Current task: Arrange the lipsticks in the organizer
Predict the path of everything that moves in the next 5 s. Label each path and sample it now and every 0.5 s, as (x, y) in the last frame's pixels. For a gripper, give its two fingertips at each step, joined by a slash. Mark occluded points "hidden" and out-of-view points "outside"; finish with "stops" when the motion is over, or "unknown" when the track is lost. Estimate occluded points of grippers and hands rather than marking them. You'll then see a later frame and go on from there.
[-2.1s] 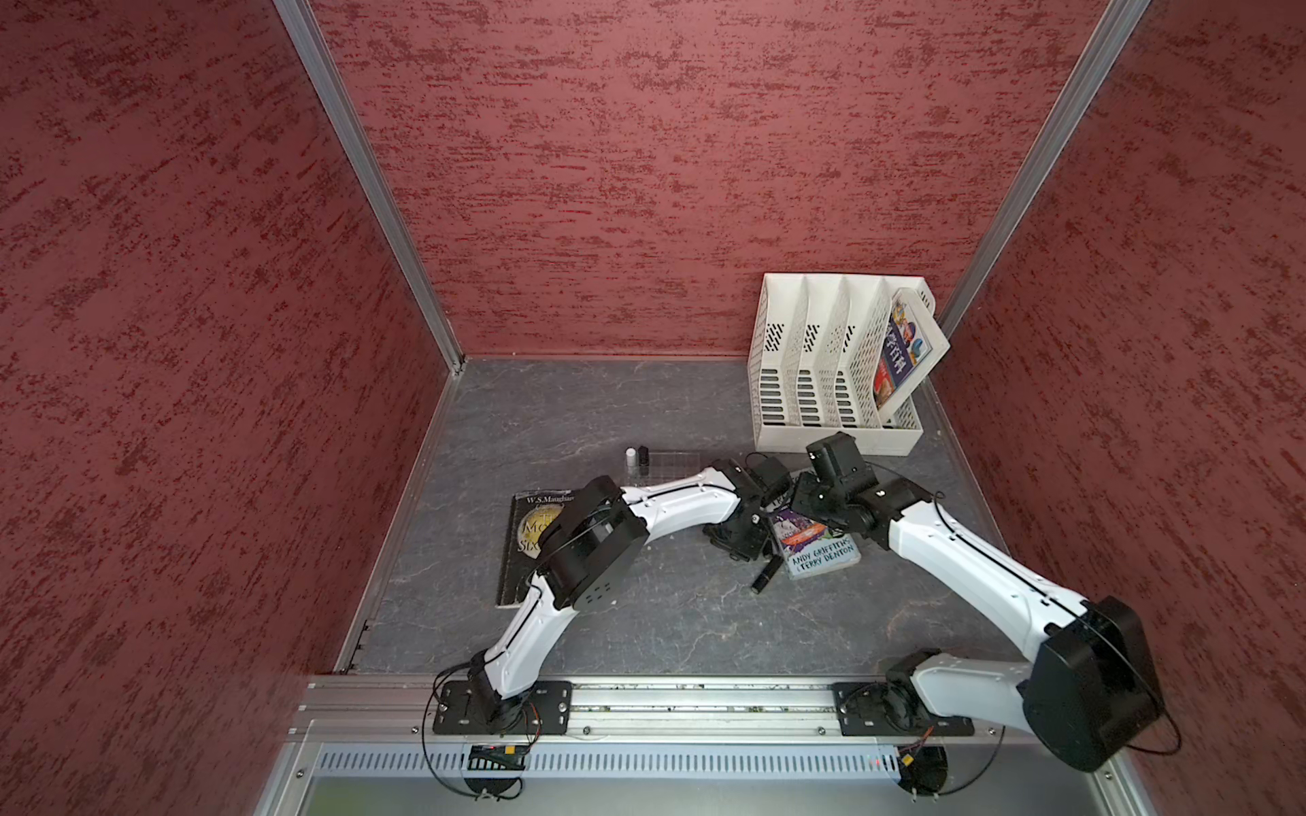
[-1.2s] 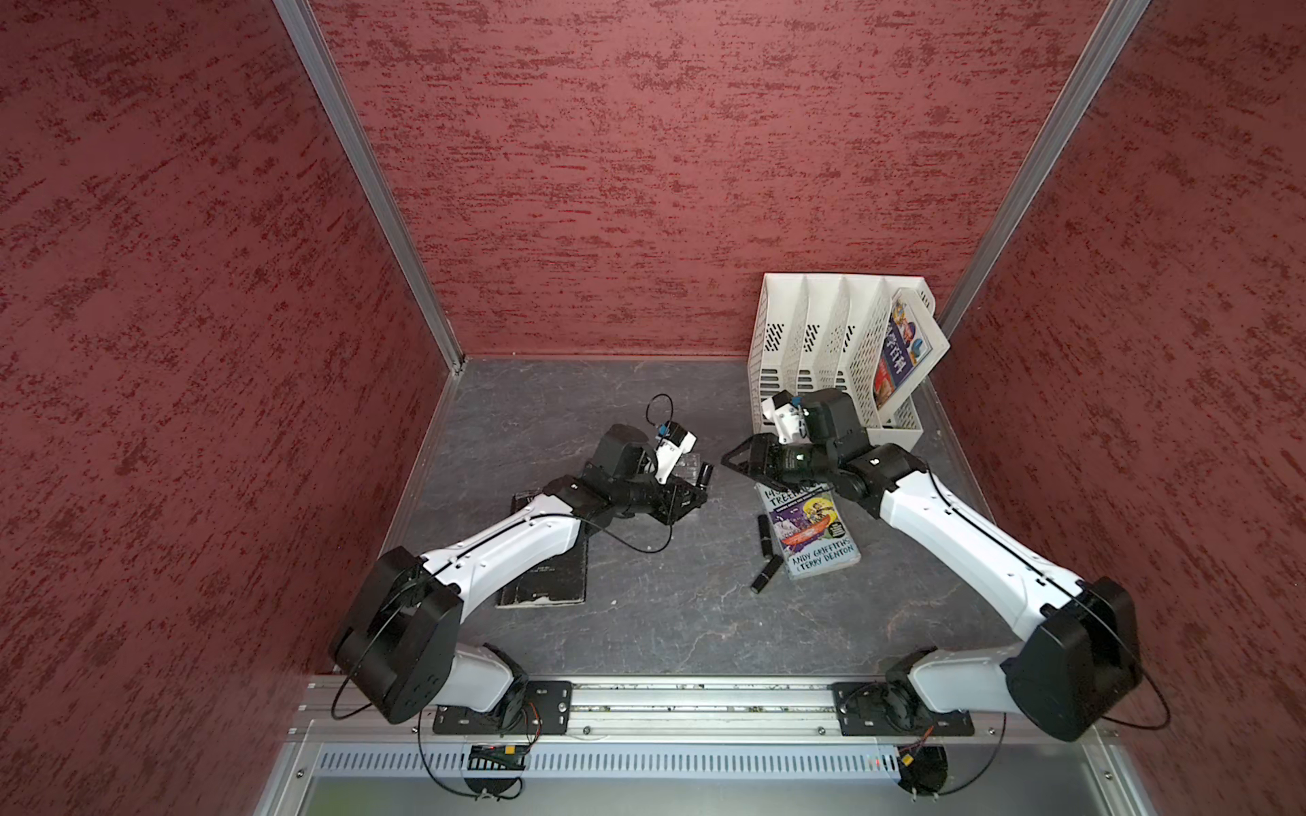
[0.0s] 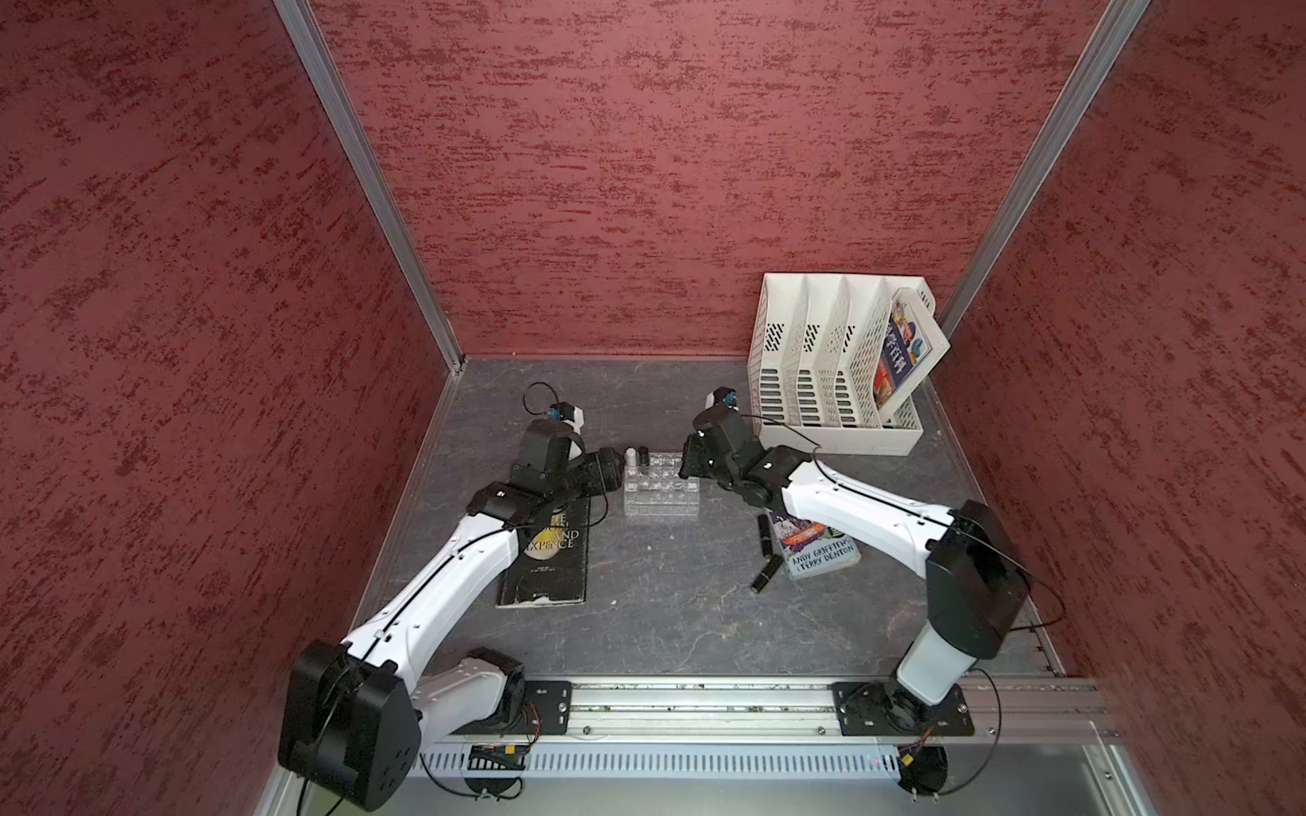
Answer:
black lipstick: (686, 461) hidden hidden hidden (657, 459) (657, 459) (657, 459) (657, 459) hidden hidden hidden
black lipstick: (765, 573) (765, 573) (765, 573) (765, 573) (765, 573) hidden hidden hidden (695, 487) (714, 481) (705, 474)
robot's left gripper: (586, 467)/(623, 460) (564, 486)/(610, 473) (555, 487)/(596, 468) (566, 477)/(612, 468) (710, 525)/(747, 553) (743, 572)/(772, 597) (752, 577)/(773, 596) (750, 585)/(758, 593) (687, 504)/(695, 507) (712, 502)/(717, 507) (696, 487)/(720, 502)
robot's right gripper: (688, 446)/(698, 447) (659, 432)/(669, 433) (657, 437)/(667, 438) (652, 439)/(672, 440) (770, 439)/(791, 448) (799, 462)/(821, 472) (802, 470)/(822, 479) (802, 471)/(823, 480) (738, 482)/(758, 492) (704, 479)/(717, 484) (701, 478)/(708, 480)

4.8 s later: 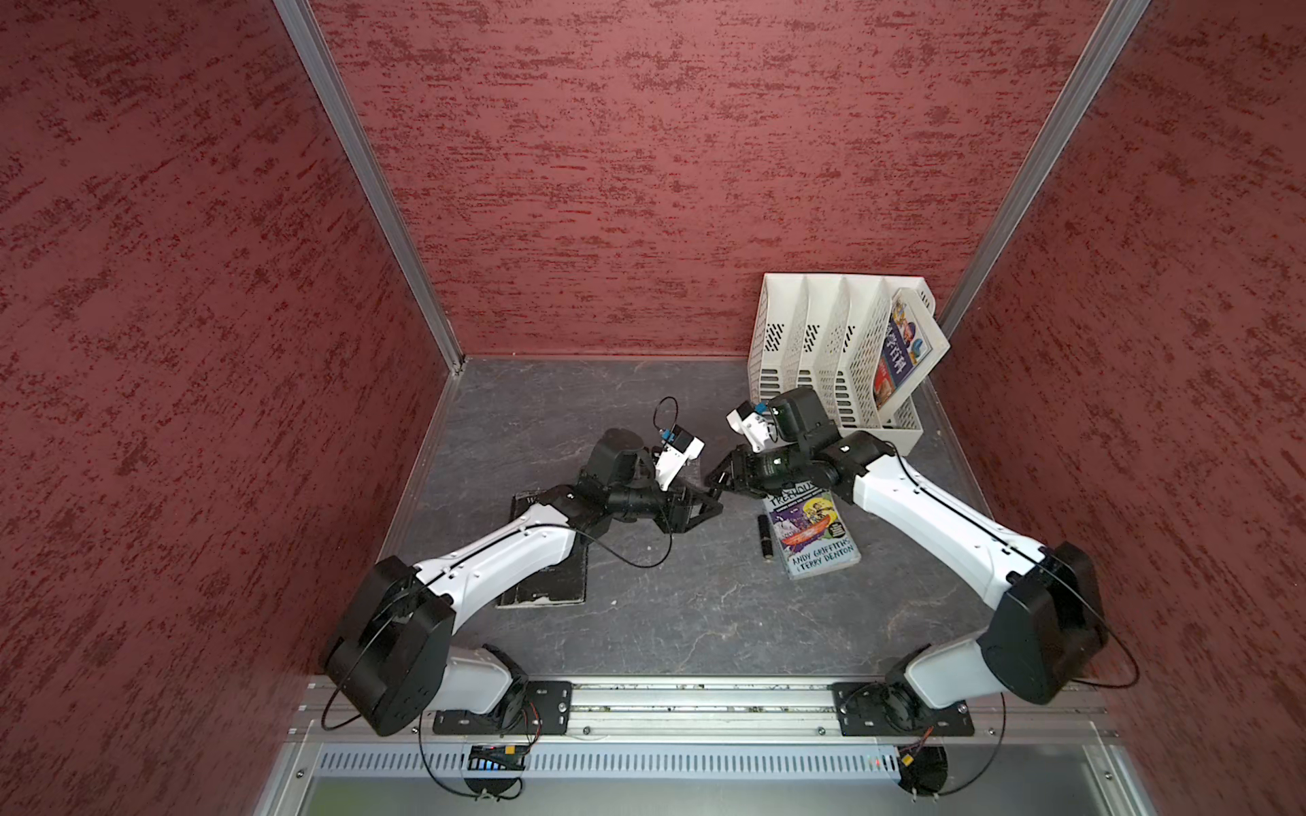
black lipstick: (716, 479) (682, 462) hidden hidden (669, 453) (669, 453) hidden (669, 453) stops
black lipstick: (763, 534) (763, 534) (763, 534) (763, 534) (763, 534) (763, 534) (763, 534) (749, 525) (697, 486) (684, 487) (681, 489)
robot's left gripper: (708, 497)/(721, 509) (576, 454)/(625, 445) (566, 462)/(610, 454) (577, 459)/(619, 454) (595, 460)/(637, 463) (676, 500)/(715, 516) (675, 500)/(712, 507) (664, 508)/(694, 509) (692, 514)/(708, 514) (678, 513)/(694, 512) (685, 507)/(691, 507)
robot's right gripper: (704, 483)/(711, 485) (681, 447)/(690, 448) (670, 434)/(679, 434) (669, 434)/(678, 434) (675, 441)/(698, 442) (763, 502)/(780, 504) (759, 531)/(773, 531) (744, 522)/(754, 522) (686, 482)/(694, 484) (676, 483)/(684, 485) (668, 484)/(679, 488)

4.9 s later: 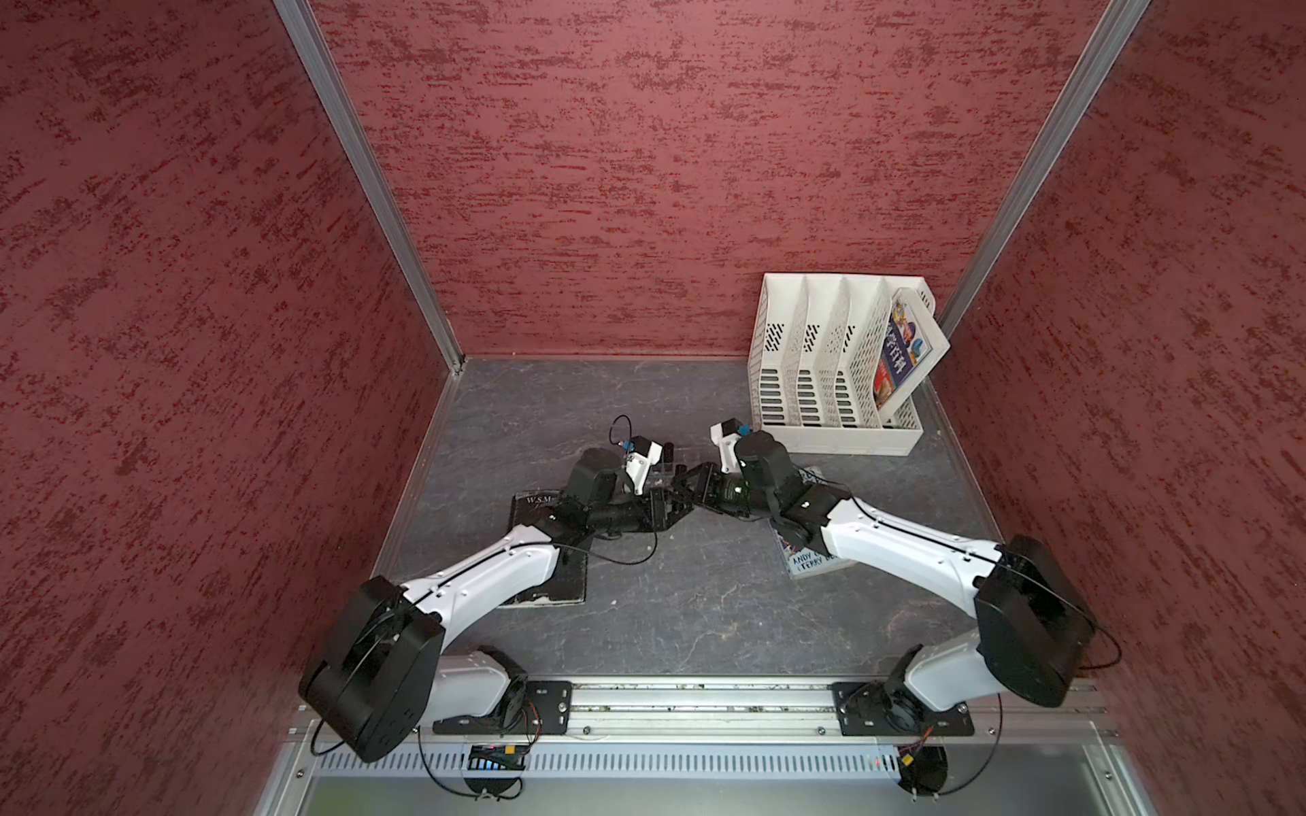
black lipstick: (680, 488) (685, 493) (690, 499) (684, 466) (676, 454) hidden hidden (678, 445) stops
robot's left gripper: (684, 507)/(693, 506) (689, 509)/(697, 512) (691, 510)/(699, 514) (591, 466)/(634, 461) (566, 482)/(607, 468) (568, 485)/(608, 472) (568, 485)/(608, 472) (548, 484)/(591, 471) (476, 484)/(526, 466) (495, 464)/(544, 455) (501, 460)/(549, 453)
robot's right gripper: (672, 483)/(678, 486) (693, 465)/(709, 475) (690, 477)/(698, 481) (688, 447)/(697, 448) (678, 435)/(687, 434) (676, 423)/(686, 422) (677, 426)/(687, 425) (681, 424)/(711, 424) (841, 443)/(894, 453) (846, 456)/(897, 465) (840, 457)/(889, 463)

